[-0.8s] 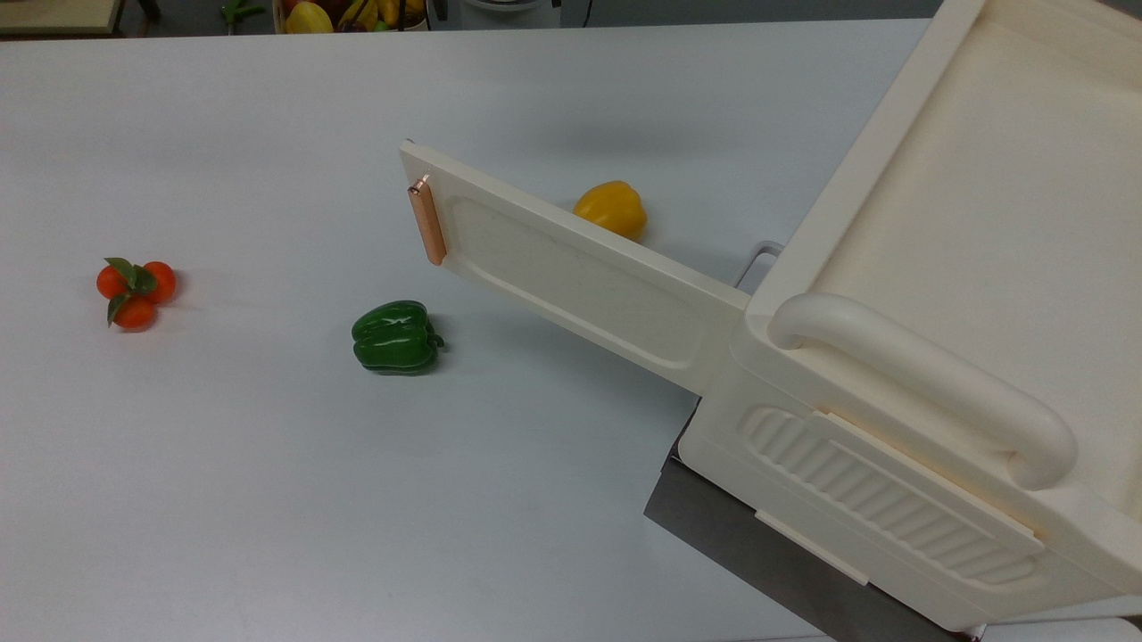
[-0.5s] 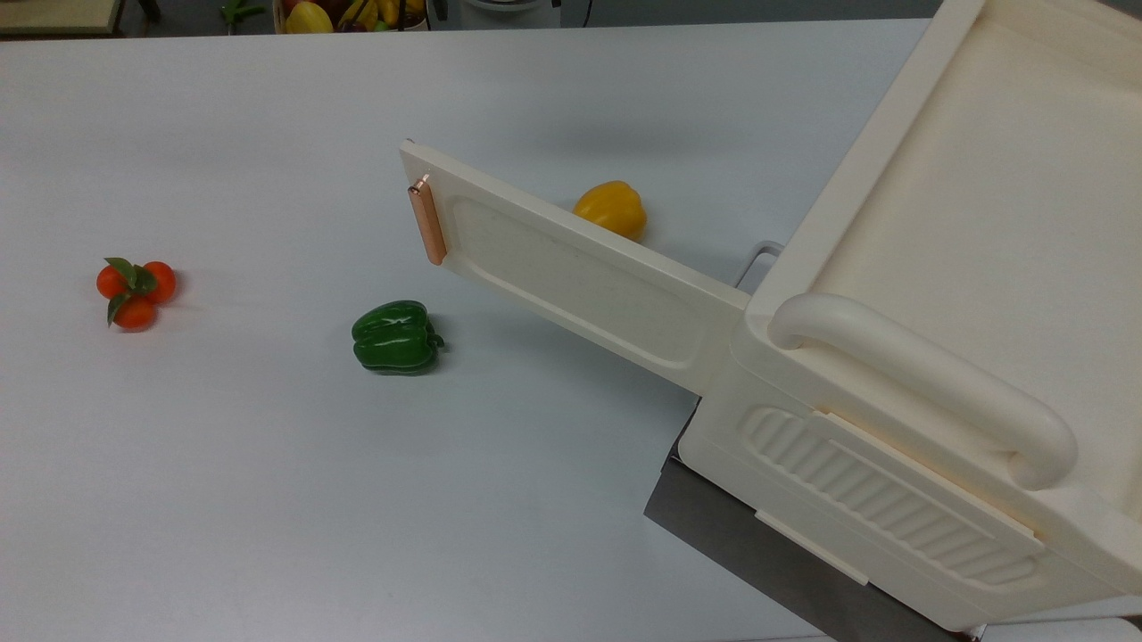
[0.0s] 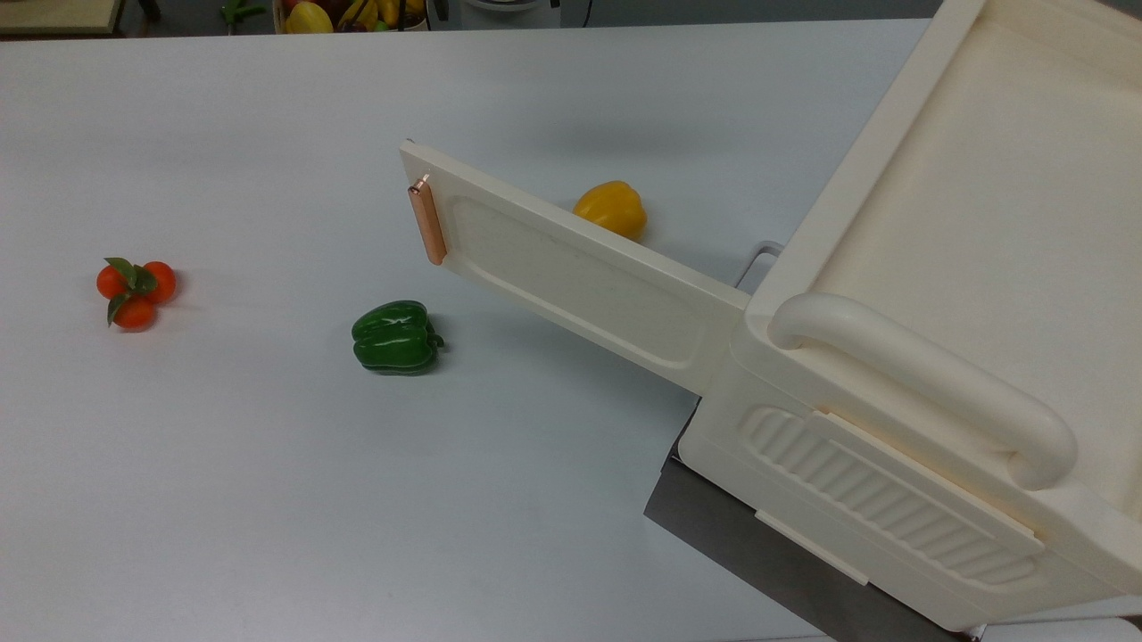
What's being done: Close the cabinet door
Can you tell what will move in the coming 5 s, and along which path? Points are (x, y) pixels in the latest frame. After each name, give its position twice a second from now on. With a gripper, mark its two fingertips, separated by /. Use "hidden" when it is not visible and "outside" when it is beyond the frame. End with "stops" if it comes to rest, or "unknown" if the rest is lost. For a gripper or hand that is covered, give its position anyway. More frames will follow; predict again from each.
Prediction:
cream cabinet door with copper handle: (575, 273) (575, 273) (575, 273) (575, 273) (575, 273) (575, 271) (582, 262) (603, 240) (635, 220) (676, 205) (727, 194)
gripper: (443, 21)/(546, 8) (480, 31)/(518, 25) (493, 37)/(494, 37) (381, 67)/(382, 66) (287, 159)/(288, 159) (305, 268)/(305, 268) (369, 293)/(370, 293) (449, 281)/(450, 281) (534, 250)/(535, 249) (605, 237)/(606, 237) (685, 219)/(686, 219)

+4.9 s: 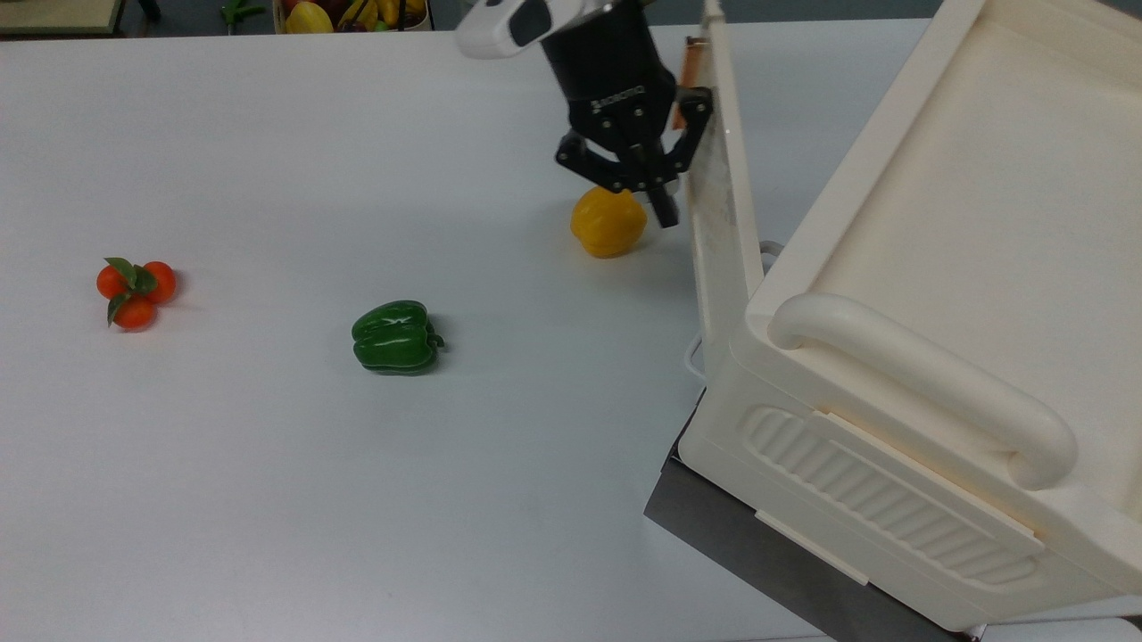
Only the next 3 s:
cream cabinet door with copper handle: (721, 193) (771, 204) (809, 215) (819, 221) stops
gripper: (671, 223)/(672, 222) (770, 192)/(771, 192) (822, 196)/(823, 196) (827, 197)/(828, 197) (729, 163)/(740, 158) (526, 52)/(612, 35) (435, 18)/(535, 7)

